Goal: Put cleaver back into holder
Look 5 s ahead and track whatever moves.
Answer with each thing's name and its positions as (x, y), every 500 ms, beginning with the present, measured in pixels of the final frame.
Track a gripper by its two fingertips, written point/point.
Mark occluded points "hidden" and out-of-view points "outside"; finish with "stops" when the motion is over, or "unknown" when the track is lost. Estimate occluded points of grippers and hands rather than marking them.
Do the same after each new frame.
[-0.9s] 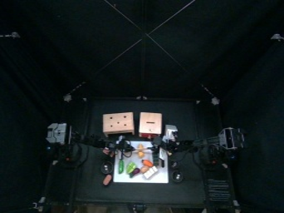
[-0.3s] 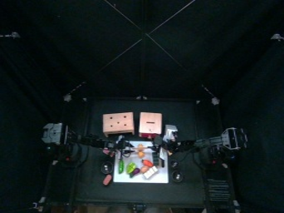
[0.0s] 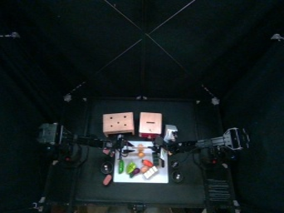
wooden toy cleaver: (143, 147) (146, 144) (147, 143) (151, 143) (157, 143) (164, 142) (171, 141) (173, 140) (172, 138) stops
left gripper: (134, 146)/(135, 151) (131, 148)/(131, 151) (130, 146)/(130, 150) (130, 144)/(130, 148) (129, 143)/(129, 146) (127, 141)/(127, 145) (125, 140)/(125, 144) stops
right gripper: (147, 147)/(147, 148) (150, 144)/(150, 146) (152, 143)/(152, 145) (156, 143)/(155, 145) (161, 143)/(160, 145) (168, 143)/(167, 145) (174, 143)/(173, 144) (174, 141)/(173, 143) (174, 139)/(172, 141) (173, 137)/(172, 139) (172, 137)/(171, 139)

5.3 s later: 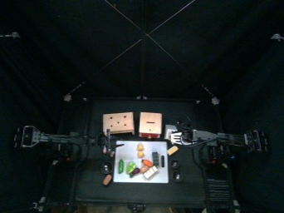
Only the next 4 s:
right gripper: (172, 137)/(170, 139) (171, 136)/(170, 138) (171, 135)/(170, 137) (170, 134)/(169, 136) (169, 134)/(168, 135) (169, 133)/(167, 135) stops

